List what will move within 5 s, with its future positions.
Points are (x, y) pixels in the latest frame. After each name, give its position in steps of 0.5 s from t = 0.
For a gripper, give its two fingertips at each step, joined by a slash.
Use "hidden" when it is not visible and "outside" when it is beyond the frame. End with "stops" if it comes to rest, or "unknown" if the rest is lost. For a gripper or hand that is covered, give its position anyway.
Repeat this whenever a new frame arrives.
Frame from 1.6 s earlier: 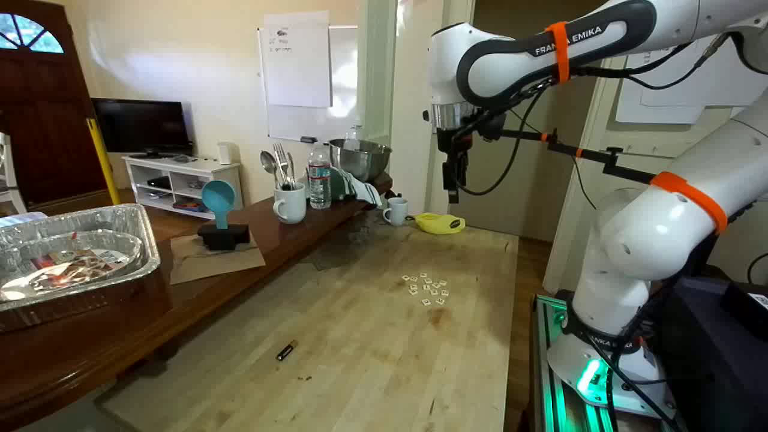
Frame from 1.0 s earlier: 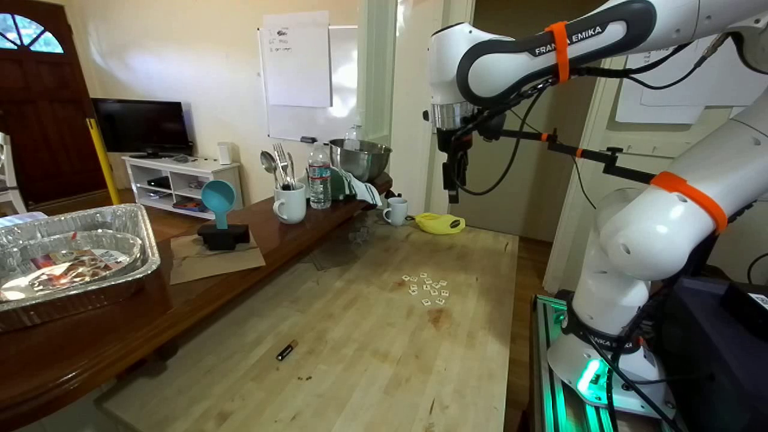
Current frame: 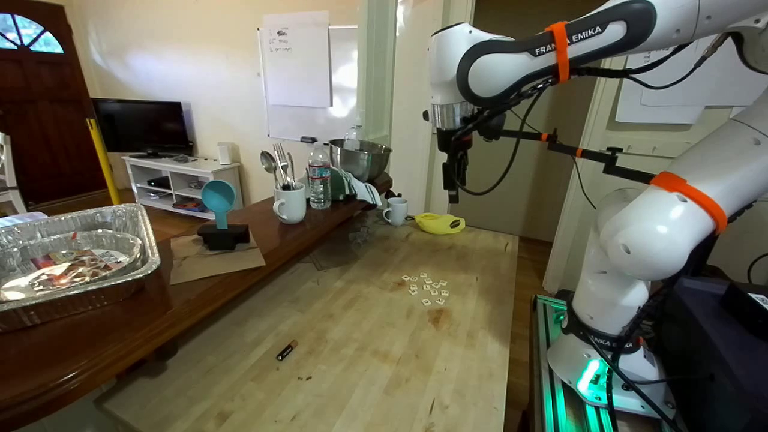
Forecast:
gripper: (462, 186)/(455, 202) (462, 186)/(455, 202) (462, 186)/(455, 202) (455, 186)/(449, 203) (454, 186)/(448, 203) (439, 198)/(432, 212) (445, 212)/(438, 226) (444, 214)/(438, 229) (445, 216)/(439, 231) (448, 231)/(444, 246) (438, 245)/(438, 260)

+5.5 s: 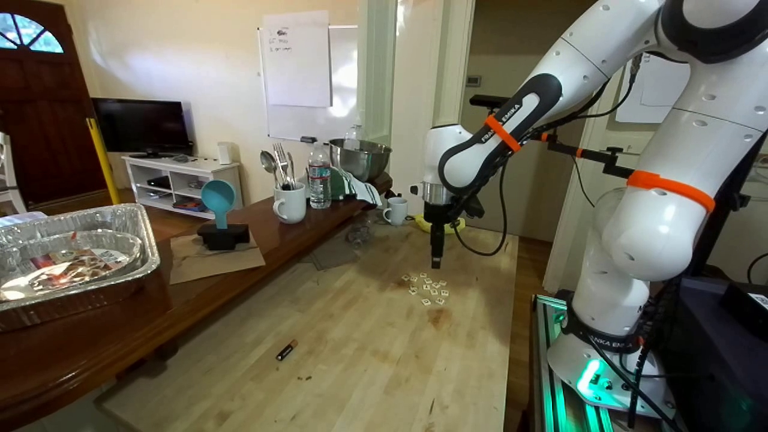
gripper: (435, 252)/(436, 268) (436, 257)/(439, 272) (431, 270)/(434, 277) (426, 280)/(426, 281) (424, 283)/(424, 283) (424, 282)/(424, 283) (425, 283)/(425, 284) (425, 285)/(425, 285) (423, 284)/(423, 284) (420, 282)/(419, 282) (416, 281)/(416, 281)

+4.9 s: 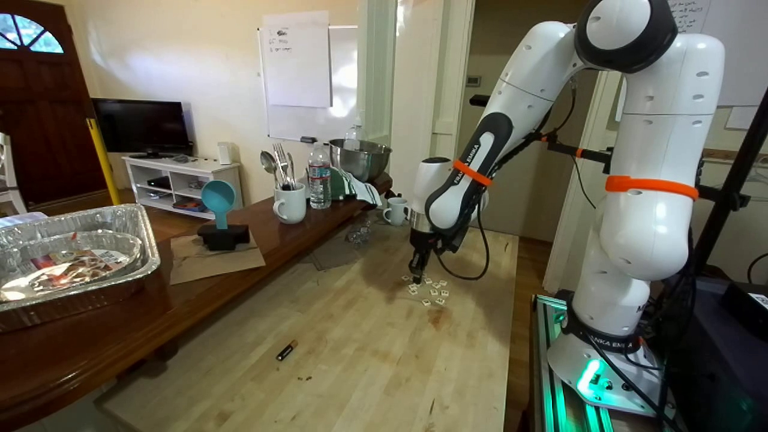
white letter tile: (416, 284) (413, 282) (413, 280) (412, 277) (410, 274) (408, 272) stops
gripper: (417, 282)/(417, 282) (413, 280)/(413, 280) (413, 277)/(412, 277) (413, 273)/(413, 273) (410, 271)/(410, 271) (409, 268)/(408, 268) (409, 266)/(409, 266) (409, 266)/(409, 266) (406, 270)/(406, 270) (412, 277)/(412, 277) (422, 282)/(422, 282)

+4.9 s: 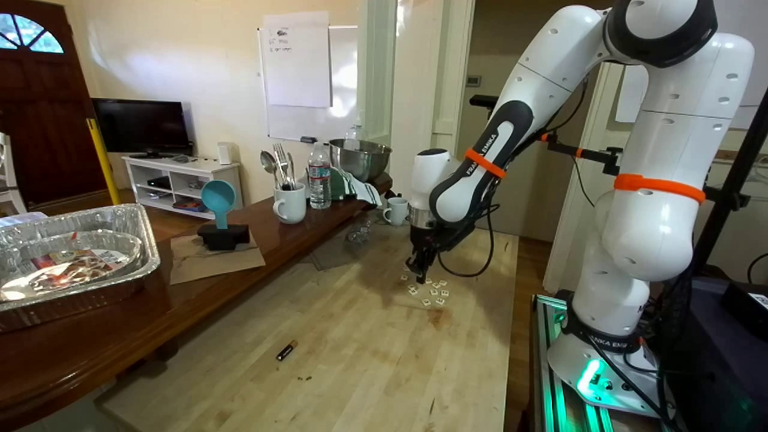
gripper: (421, 282)/(421, 282) (423, 281)/(423, 281) (424, 283)/(424, 283) (424, 285)/(424, 285) (429, 288)/(429, 288) (435, 292)/(435, 292) (445, 297)/(445, 297) (450, 303)/(450, 303) (445, 302)/(445, 302) (441, 300)/(441, 300) (437, 300)/(437, 300)

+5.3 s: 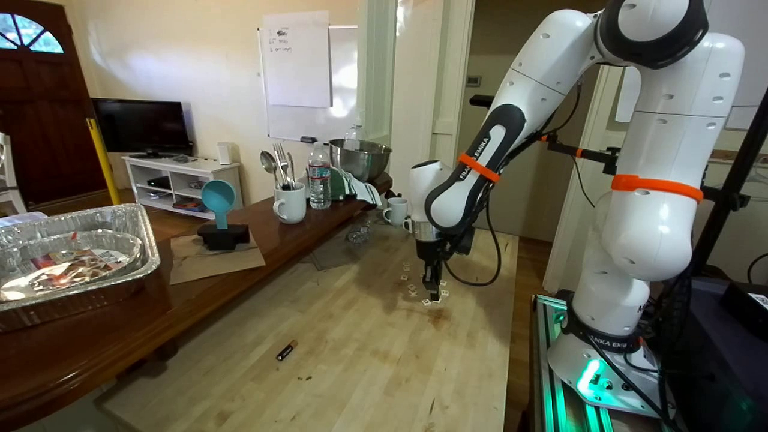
white letter tile: (434, 301) (421, 296) (417, 290) (415, 284) (413, 278) (415, 273) (416, 268) (416, 264) (410, 262) stops
gripper: (435, 299)/(435, 299) (422, 293)/(422, 293) (418, 287)/(418, 287) (417, 281)/(416, 281) (413, 275)/(412, 275) (415, 269)/(414, 269) (419, 265)/(419, 265) (416, 262)/(416, 262) (410, 259)/(410, 259) stops

